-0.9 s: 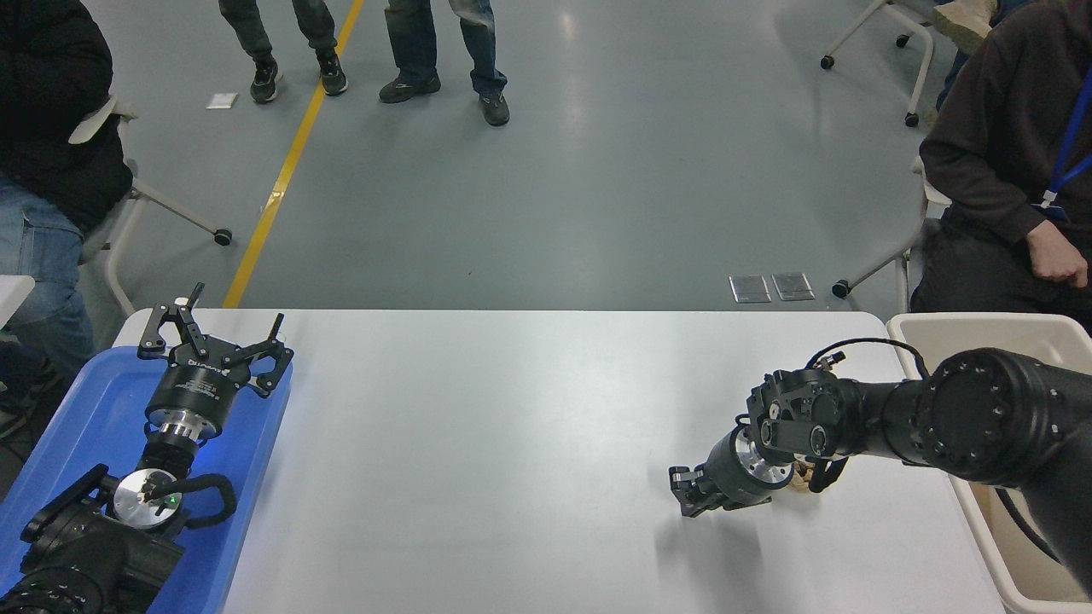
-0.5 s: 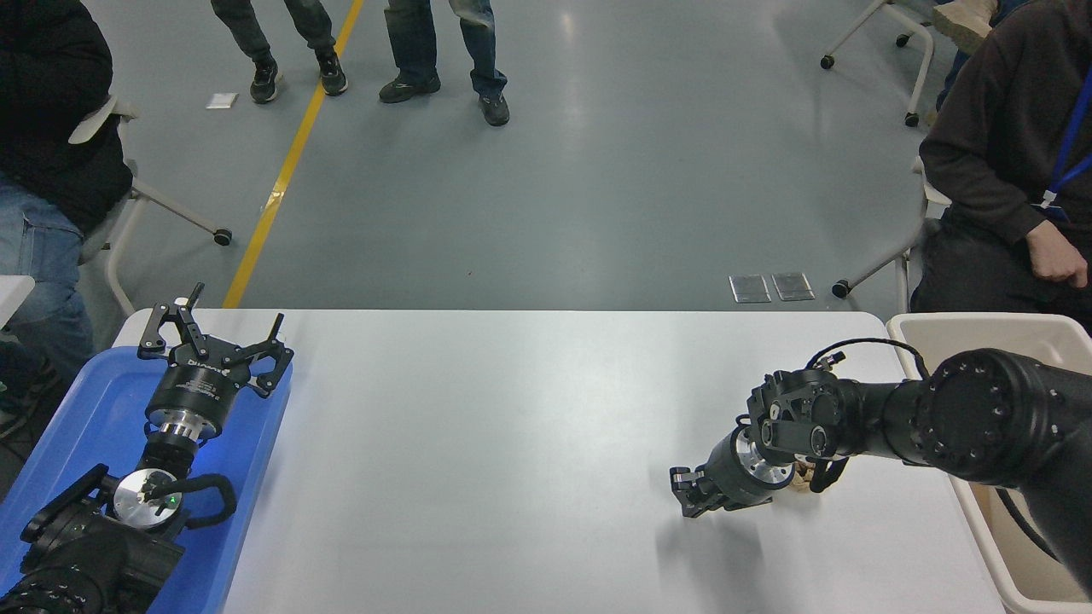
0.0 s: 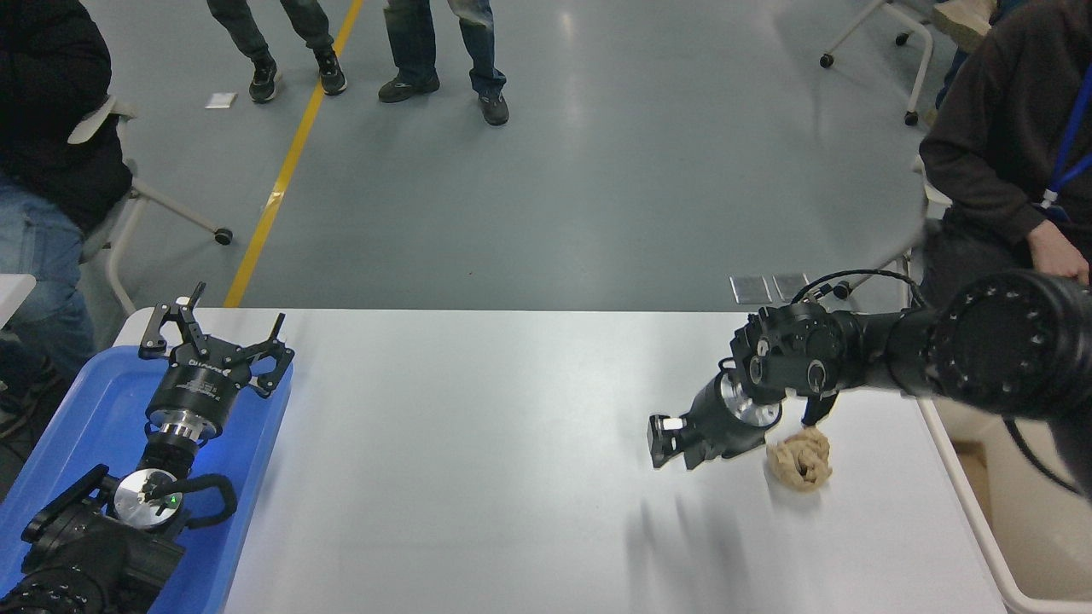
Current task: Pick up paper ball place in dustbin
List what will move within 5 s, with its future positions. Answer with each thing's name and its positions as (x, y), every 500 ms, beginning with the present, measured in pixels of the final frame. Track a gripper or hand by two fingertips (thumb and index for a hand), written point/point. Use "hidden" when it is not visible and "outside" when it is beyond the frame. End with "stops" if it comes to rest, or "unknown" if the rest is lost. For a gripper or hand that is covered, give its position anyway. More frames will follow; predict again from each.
crumpled brown paper ball: (798, 459) (798, 459) (798, 459) (798, 459) (798, 459) (798, 459) (797, 457) (791, 447) (808, 412) (896, 287) (967, 261)
human hand on the left: outside outside outside outside outside outside outside outside (20, 189)/(15, 199) (17, 208)/(14, 223) (27, 199)/(26, 217)
robot's right gripper: (646, 457)/(710, 461) (741, 256)/(820, 260) (857, 187)/(957, 175) (890, 294)/(986, 281) (835, 422)/(909, 411) (790, 443)/(857, 436) (766, 450)/(830, 447) (785, 458)/(785, 458) (816, 403)/(816, 403) (903, 279)/(903, 279) (973, 251)/(973, 251)

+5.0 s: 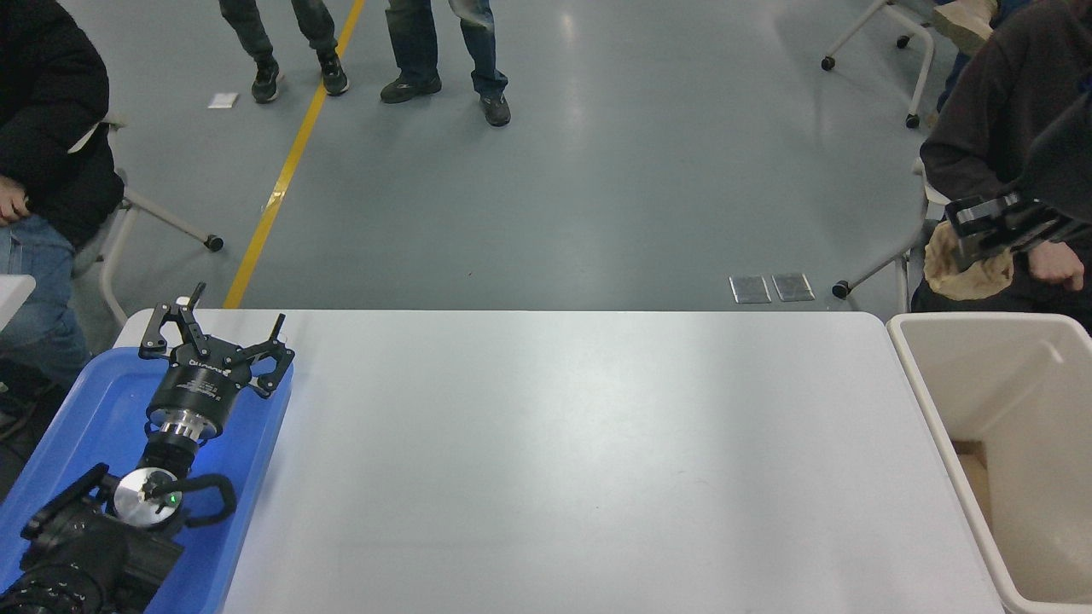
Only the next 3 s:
crumpled brown paper ball: (967, 261) hidden (1067, 405) (1012, 456) (978, 518) (998, 544) (998, 544)
human hand on the right: (1083, 269)/(1078, 288) (1089, 268)/(1083, 288) (1087, 271)/(1082, 290) (1087, 270)/(1082, 288) (1083, 271)/(1078, 290) outside (1039, 293)/(1032, 312)
robot's right gripper: (970, 251)/(970, 251) outside (1072, 404)/(1072, 404) (980, 448)/(1061, 460) (954, 393)/(1032, 399) (796, 350)/(875, 342) (717, 374)/(801, 361)

